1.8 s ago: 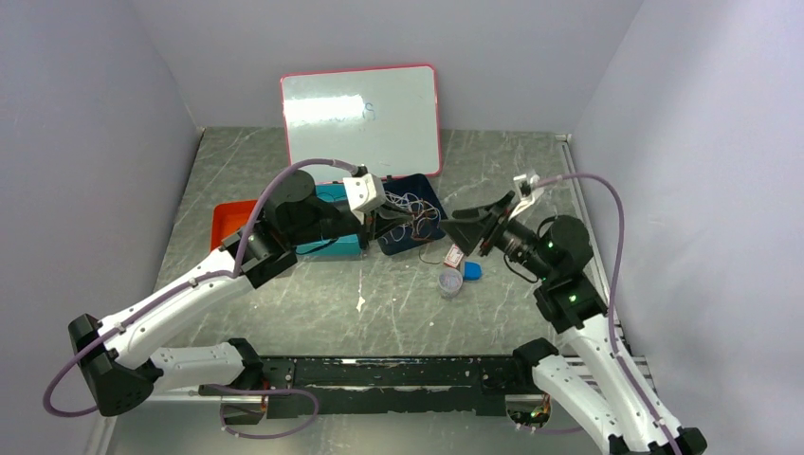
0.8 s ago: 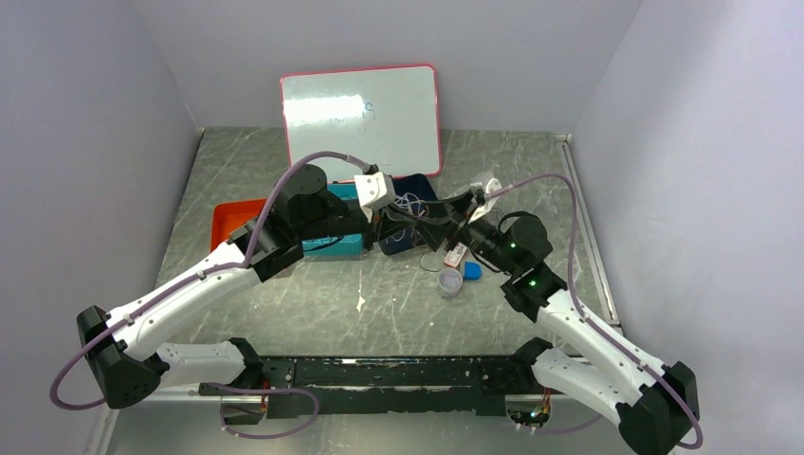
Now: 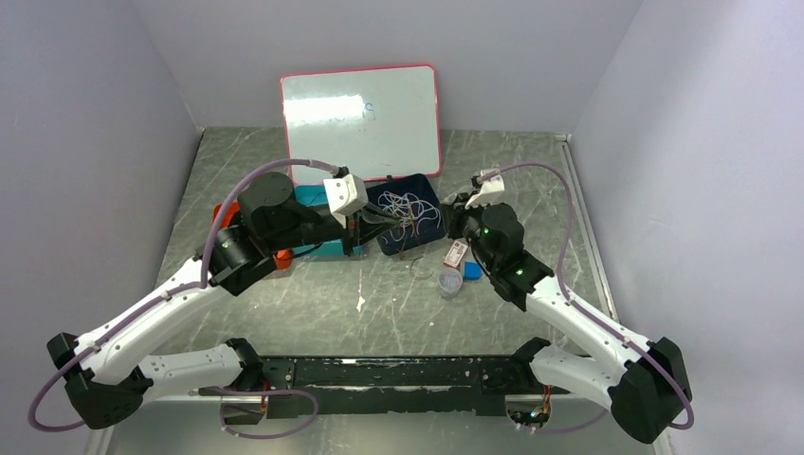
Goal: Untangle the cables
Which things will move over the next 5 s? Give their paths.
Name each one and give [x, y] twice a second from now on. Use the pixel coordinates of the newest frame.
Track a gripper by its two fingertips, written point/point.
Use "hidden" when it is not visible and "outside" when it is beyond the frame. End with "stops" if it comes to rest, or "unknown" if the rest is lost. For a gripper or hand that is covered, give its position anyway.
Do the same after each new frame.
thin brown cable: [417, 235] [433, 226] [454, 234] [456, 235] [456, 235] [466, 230] [468, 232] [469, 234] [475, 226] [483, 203] [483, 186]
robot's left gripper: [399, 220]/[399, 221] [375, 200]/[375, 200] [331, 177]/[332, 177] [321, 191]/[321, 191] [323, 214]/[328, 214] [309, 194]/[330, 196] [298, 203]/[320, 205] [296, 222]/[316, 227] [296, 229]/[316, 234] [297, 230]/[316, 235] [299, 222]/[319, 229]
robot's right gripper: [441, 204]/[443, 203] [445, 211]/[451, 210] [447, 221]/[460, 218] [448, 228]/[462, 225] [447, 230]/[461, 227] [455, 230]/[471, 229] [473, 232]/[489, 236] [472, 226]/[485, 231] [470, 230]/[480, 233] [481, 222]/[482, 222] [500, 184]/[500, 184]

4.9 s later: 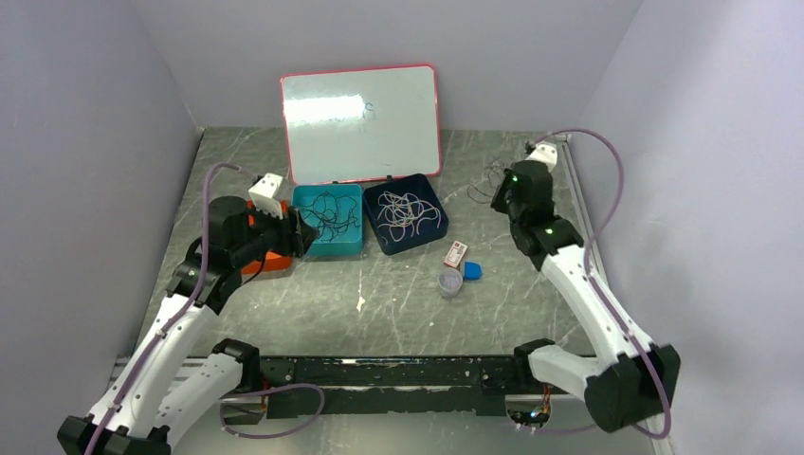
thin brown cable: [490, 182] [427, 214] [381, 235] [369, 234] [361, 232] [362, 232] [362, 231] [362, 229] [358, 201] [366, 190] [348, 196]
robot's left gripper: [298, 224]/[318, 230] [314, 207]/[332, 220] [318, 207]/[336, 225] [315, 214]/[331, 226] [316, 212]/[325, 216] [327, 209]/[332, 211] [334, 212]/[336, 214] [336, 217]/[337, 219] [321, 199]/[321, 199] [293, 201]/[294, 201] [288, 201]/[288, 201]
robot's right gripper: [500, 188]/[500, 188] [446, 190]/[446, 190] [383, 227]/[383, 227] [382, 215]/[382, 215] [380, 214]/[380, 214] [378, 217]/[378, 217] [378, 215]/[378, 215] [379, 213]/[379, 213] [402, 205]/[402, 205] [454, 198]/[454, 198] [422, 210]/[425, 207]

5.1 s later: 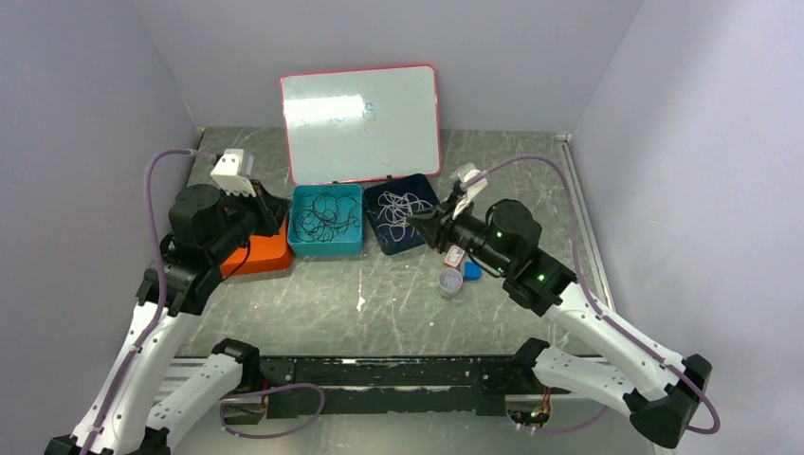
thin brown cable: [339, 199] [294, 179] [282, 165] [272, 178] [260, 200] [249, 221] [251, 227] [253, 233] [249, 243] stops
robot's left gripper: [289, 200]/[289, 200] [273, 168]/[273, 168] [262, 145]/[263, 145] [238, 142]/[238, 142] [216, 163]/[216, 163] [213, 183]/[213, 183] [224, 201]/[224, 201] [238, 231]/[238, 231] [219, 231]/[232, 225] [218, 208]/[240, 199] [237, 222]/[270, 219]
robot's right gripper: [408, 217]/[412, 213] [391, 232]/[398, 222] [400, 235]/[412, 221] [403, 240]/[418, 224] [401, 241]/[417, 224] [400, 241]/[416, 225] [400, 243]/[416, 227] [403, 247]/[419, 230] [403, 247]/[420, 230] [423, 222]/[449, 214] [464, 216]/[504, 216]

